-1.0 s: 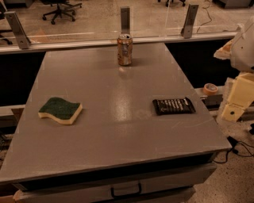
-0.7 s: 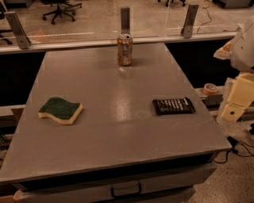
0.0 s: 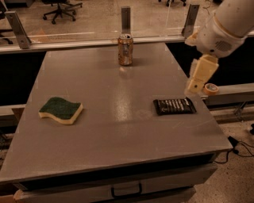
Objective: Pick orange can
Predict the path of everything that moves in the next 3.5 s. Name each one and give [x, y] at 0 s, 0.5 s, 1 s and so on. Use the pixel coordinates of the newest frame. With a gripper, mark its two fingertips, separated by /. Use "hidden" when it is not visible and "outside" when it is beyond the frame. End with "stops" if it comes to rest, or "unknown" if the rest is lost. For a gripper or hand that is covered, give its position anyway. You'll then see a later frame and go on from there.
robot gripper: [190, 96]/[186, 93] [166, 75]/[163, 72] [164, 75]/[161, 71] [150, 70]/[147, 65] [135, 65]/[133, 59] [124, 60]/[122, 53] [116, 57]/[116, 49] [111, 54]/[113, 47]

